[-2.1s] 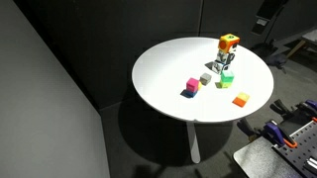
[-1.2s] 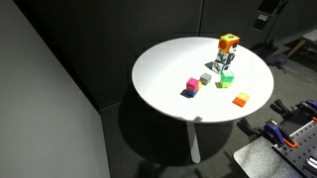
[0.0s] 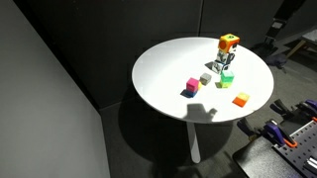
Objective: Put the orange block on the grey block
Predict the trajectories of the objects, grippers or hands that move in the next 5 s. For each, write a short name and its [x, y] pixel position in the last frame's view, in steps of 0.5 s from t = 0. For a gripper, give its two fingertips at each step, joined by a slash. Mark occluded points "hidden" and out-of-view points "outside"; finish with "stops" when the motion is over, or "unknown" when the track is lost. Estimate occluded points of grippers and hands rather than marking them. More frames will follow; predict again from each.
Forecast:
gripper: [280, 28]/[272, 37] [279, 41]/[269, 49] [274, 48]/[261, 55] [272, 48]/[257, 53] [273, 49]/[257, 54] [272, 51]/[257, 56] [274, 62]/[259, 67] [268, 65]/[253, 71] [262, 70]/[248, 75] [260, 79]/[246, 84] [256, 88]/[243, 93]

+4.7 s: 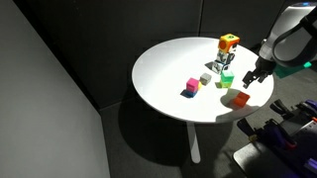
orange block: [241, 99] [241, 99] [241, 99] [241, 99] [241, 99] [242, 98] [242, 94] [238, 85] [232, 76] [225, 67] [219, 66]
gripper: [259, 82]/[245, 87] [254, 89]/[241, 94] [249, 90]/[237, 96] [248, 92]/[236, 98] [246, 95]/[237, 99] [246, 94]/[239, 97] [245, 90]/[239, 93] [243, 81]/[236, 85] [236, 71]/[229, 75] [229, 63]/[222, 66] [223, 61]/[216, 64]

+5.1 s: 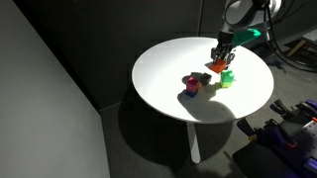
orange block: [218, 66] [214, 68] [211, 69] [208, 70] [207, 71] stops
gripper: [222, 61]/[215, 64] [216, 64]/[210, 67] [212, 65]/[206, 68] [211, 66]/[205, 68] [210, 66]/[204, 69] [210, 68]/[204, 70] [213, 65]/[202, 70] [214, 62]/[203, 67] [217, 57]/[206, 62] [223, 54]/[211, 59] [232, 54]/[219, 59]

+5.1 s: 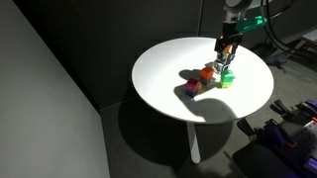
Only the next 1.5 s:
gripper: [233, 54]/[220, 59] [240, 53]/[227, 58] [249, 50]/[235, 56] [257, 45]/[242, 51]

